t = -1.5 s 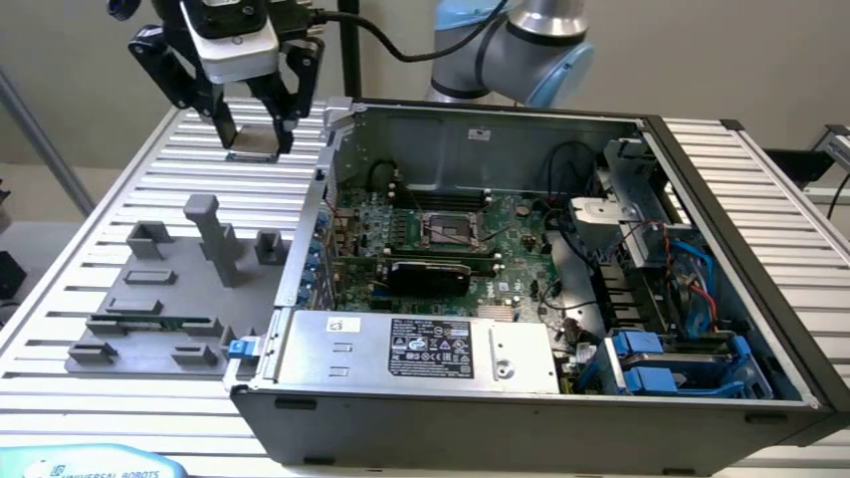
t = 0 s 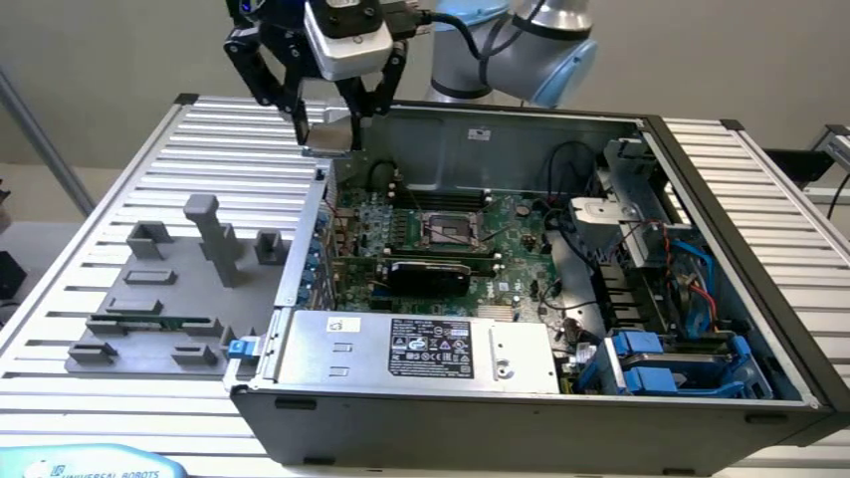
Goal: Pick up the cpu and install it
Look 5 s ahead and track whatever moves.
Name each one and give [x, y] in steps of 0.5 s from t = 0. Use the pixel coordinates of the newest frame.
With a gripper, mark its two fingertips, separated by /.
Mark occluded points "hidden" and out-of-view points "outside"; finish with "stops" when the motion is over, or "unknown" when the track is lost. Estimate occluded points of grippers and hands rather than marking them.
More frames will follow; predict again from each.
silver CPU chip: [328, 139] [350, 139] [372, 139] [394, 139] [416, 138] [432, 138] [444, 138] [456, 138] [461, 141] [462, 146] [465, 151]
gripper: [361, 146]/[315, 143] [384, 145]/[339, 142] [405, 145]/[362, 142] [424, 145]/[382, 142] [441, 146]/[400, 143] [456, 147]/[417, 144] [466, 146]/[428, 143] [473, 145]/[436, 143] [478, 148]/[442, 145] [479, 154]/[443, 151] [482, 157]/[446, 155]

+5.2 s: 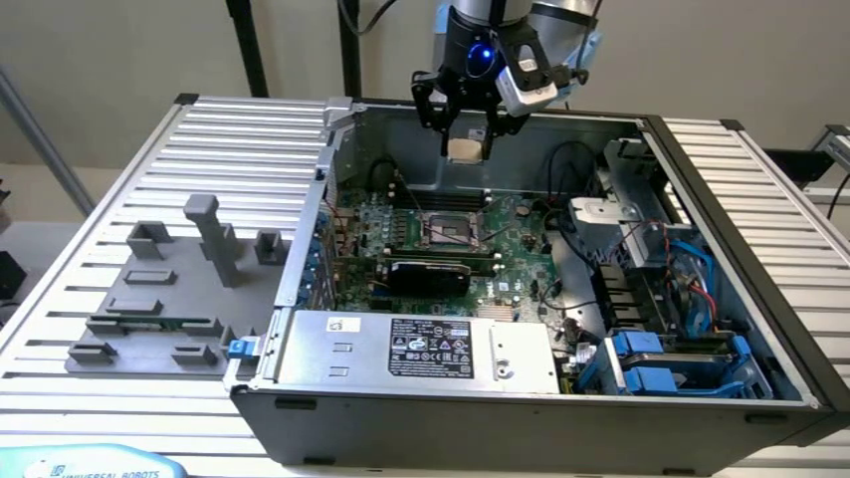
gripper: [482, 157]/[446, 155] [482, 157]/[446, 155] [482, 157]/[446, 155] [482, 158]/[447, 155] [484, 159]/[448, 154] [485, 161]/[450, 154] [485, 163]/[452, 154] [486, 165]/[453, 154] [487, 168]/[455, 155] stops

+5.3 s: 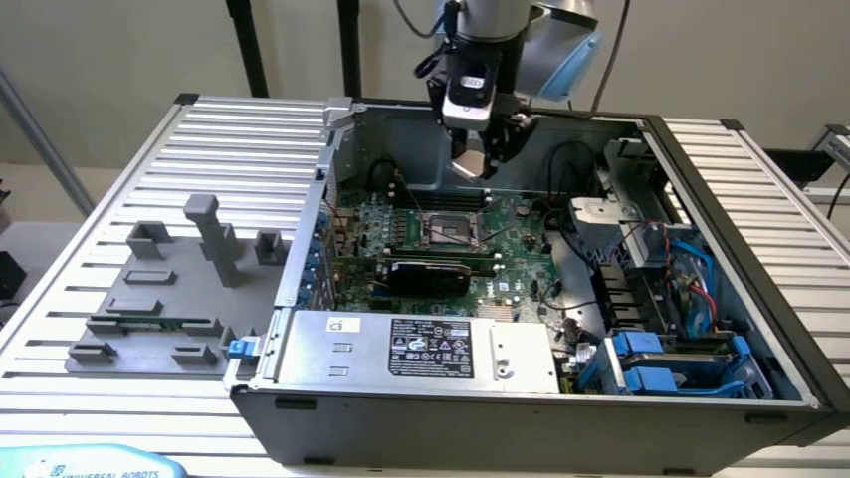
silver CPU chip: [470, 165] [470, 168] [470, 171] [470, 175] [470, 178] [470, 180] [470, 183] [470, 185] stops
gripper: [486, 177]/[459, 161] [486, 181]/[461, 164] [485, 185]/[462, 166] [484, 189]/[464, 169] [483, 193]/[465, 172] [481, 196]/[467, 175] [480, 199]/[468, 177] [479, 201]/[470, 179] [477, 204]/[471, 181] [475, 205]/[471, 182] [469, 206]/[466, 184]

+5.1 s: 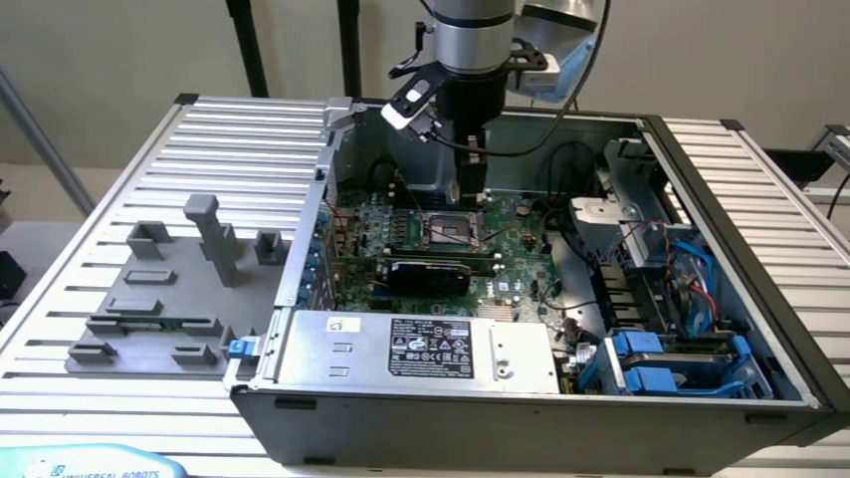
silver CPU chip: [468, 191] [459, 199] [453, 205] [452, 209] [452, 214] [452, 218] [452, 222] stops
gripper: [466, 208]/[463, 185] [454, 215]/[452, 193] [452, 221]/[451, 198] [451, 226]/[451, 203] [451, 230]/[450, 207] [452, 231]/[451, 208] stops

